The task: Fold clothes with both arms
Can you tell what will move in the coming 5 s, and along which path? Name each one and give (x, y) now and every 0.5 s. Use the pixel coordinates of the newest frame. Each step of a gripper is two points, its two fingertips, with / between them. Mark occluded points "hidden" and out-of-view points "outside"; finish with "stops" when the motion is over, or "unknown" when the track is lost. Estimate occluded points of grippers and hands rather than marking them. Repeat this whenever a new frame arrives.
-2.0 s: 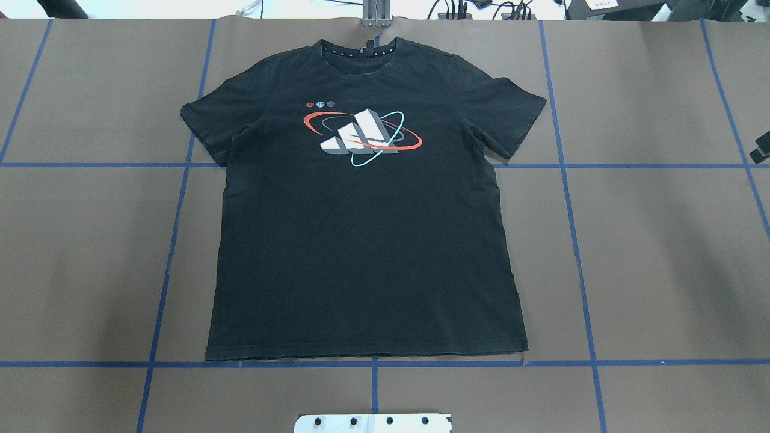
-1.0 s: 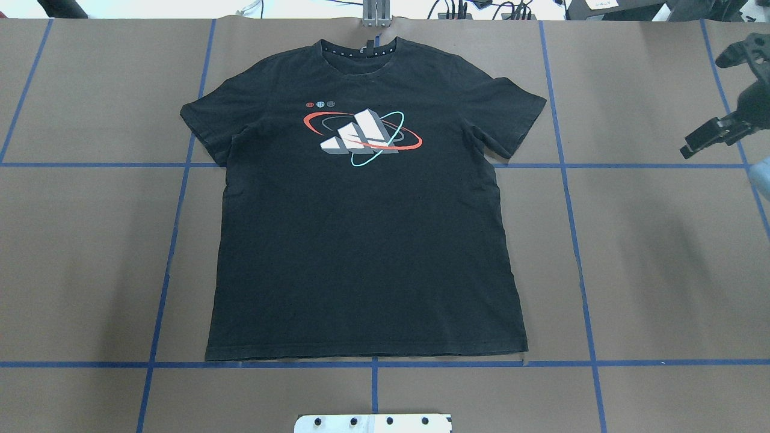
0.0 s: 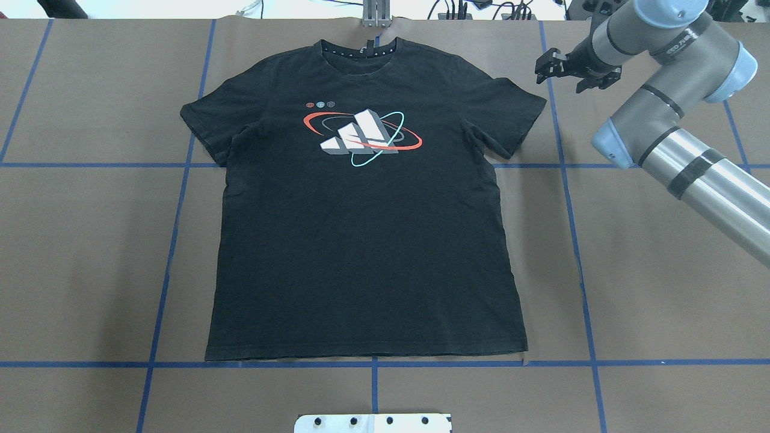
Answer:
robot's left gripper: outside outside outside outside outside outside outside outside outside outside (93, 75)/(129, 85)
robot's right gripper: (542, 81)/(579, 89) (537, 91)/(569, 98) (534, 96)/(562, 101) (535, 97)/(559, 101) (544, 99)/(546, 99) (532, 88)/(533, 88) (487, 77)/(487, 77) (436, 84)/(436, 84) (417, 93)/(417, 93) (400, 94)/(422, 102) (423, 129)/(464, 144)

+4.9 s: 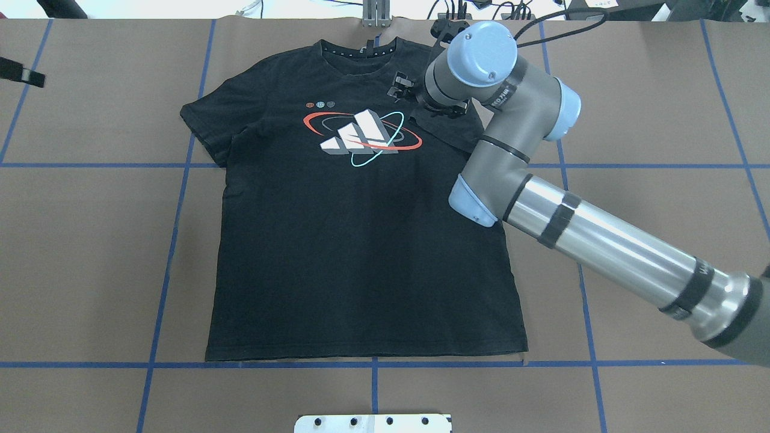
robot's left gripper: (83, 74)/(119, 84) (135, 88)/(164, 96) (165, 102)/(187, 107) (178, 108)/(196, 111) (180, 112)/(194, 115) (177, 109)/(191, 112) (179, 106)/(190, 108) (189, 101)/(190, 101) (215, 76)/(215, 76) (267, 72)/(267, 72) (292, 70)/(292, 70)
robot's right gripper: (417, 124)/(458, 139) (451, 150)/(493, 166) (453, 157)/(495, 172) stops

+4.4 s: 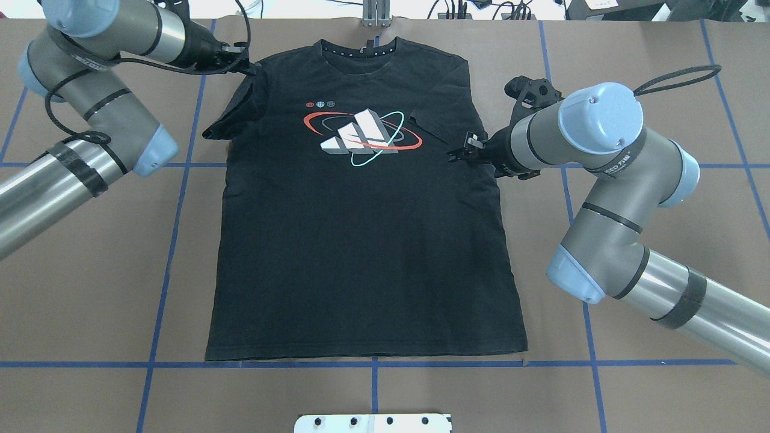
robot's left gripper: (255, 71)/(255, 71) (287, 71)/(287, 71) (298, 74)/(304, 73) (301, 75)/(318, 70) (290, 88)/(312, 81) (258, 118)/(282, 110) (247, 123)/(271, 113) stops
robot's right gripper: (454, 158)/(495, 172) (455, 157)/(496, 171) (456, 157)/(497, 171) (455, 159)/(496, 174) (459, 182)/(498, 203) (501, 253)/(538, 280) (506, 310)/(543, 336) (507, 329)/(540, 351) (511, 338)/(531, 352) (519, 345)/(521, 345) (526, 344)/(527, 345)

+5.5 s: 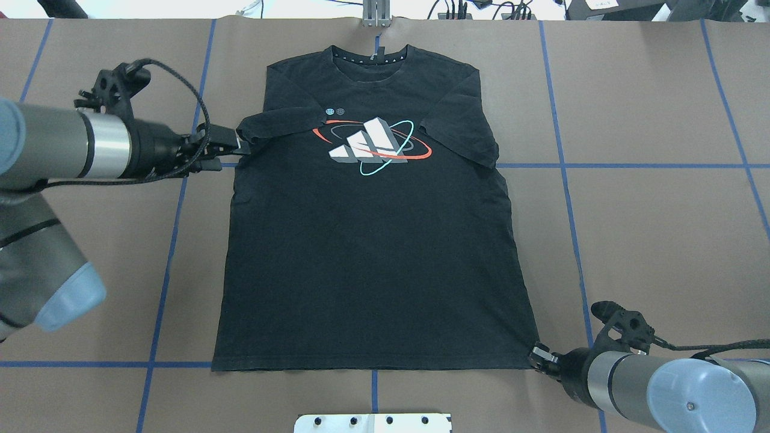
black t-shirt: (373, 216) (375, 223) (375, 224) (375, 224) (375, 224) (375, 224) (375, 224) (375, 224) (376, 225) (378, 234) (376, 242)
robot's left gripper: (220, 167)/(247, 153) (202, 269)/(228, 252) (197, 325)/(225, 310) (202, 357)/(227, 344) (204, 367)/(226, 357) (206, 369)/(226, 360) (208, 370)/(225, 362) (213, 368)/(221, 365) (213, 369)/(214, 369) (207, 390)/(207, 390) (199, 373)/(200, 373)
robot's right gripper: (537, 362)/(538, 363) (533, 379)/(534, 380) (534, 381)/(535, 382) (535, 380)/(536, 381) (535, 380)/(536, 381) (535, 380)/(537, 381) (536, 380)/(537, 380) (536, 378)/(537, 379) (539, 377)/(540, 377) (554, 381)/(556, 382) (558, 366)/(559, 367)

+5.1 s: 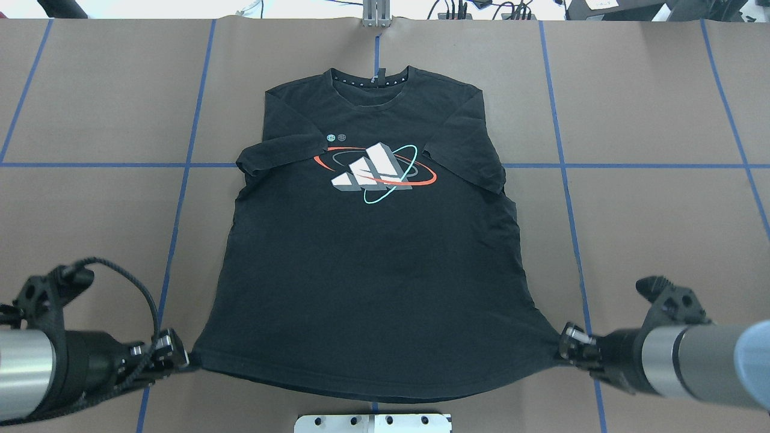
black t-shirt: (375, 243) (376, 221) (378, 172) (379, 155) (376, 152) (372, 150) stops
robot's left gripper: (198, 361)/(199, 361) (195, 274)/(196, 274) (200, 181)/(201, 181) (197, 127)/(197, 127) (211, 102)/(212, 102) (212, 92)/(213, 91) (215, 86)/(215, 86) (220, 83)/(221, 83) (214, 84)/(229, 78) (216, 79)/(234, 71) (216, 77)/(234, 70)
robot's right gripper: (558, 357)/(560, 358) (552, 258)/(553, 259) (557, 172)/(558, 173) (566, 118)/(567, 119) (546, 98)/(547, 99) (524, 82)/(525, 83) (507, 84)/(508, 85) (498, 86)/(502, 88) (485, 81)/(510, 94) (488, 134)/(520, 153) (491, 179)/(523, 199)

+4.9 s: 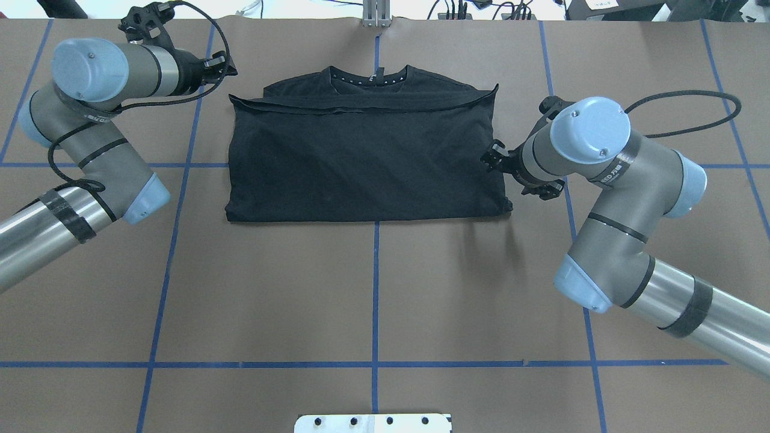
black t-shirt: (367, 148) (367, 148) (369, 152) (372, 157) (375, 163) (383, 201) (392, 239) (396, 257) stops
robot's left gripper: (216, 77)/(234, 70) (216, 76)/(234, 69) (217, 75)/(234, 68) (218, 75)/(235, 68) (225, 68)/(242, 60) (239, 73)/(256, 62) (234, 94)/(251, 81) (230, 142)/(249, 130) (230, 188)/(250, 177) (233, 202)/(252, 191) (231, 210)/(250, 199)
robot's right gripper: (491, 176)/(524, 196) (489, 193)/(518, 210) (495, 201)/(507, 208) (504, 207)/(504, 207) (485, 276)/(486, 277) (466, 399)/(470, 401) (450, 393)/(492, 421) (445, 276)/(487, 314) (445, 234)/(483, 272) (450, 225)/(486, 262) (451, 222)/(486, 259)

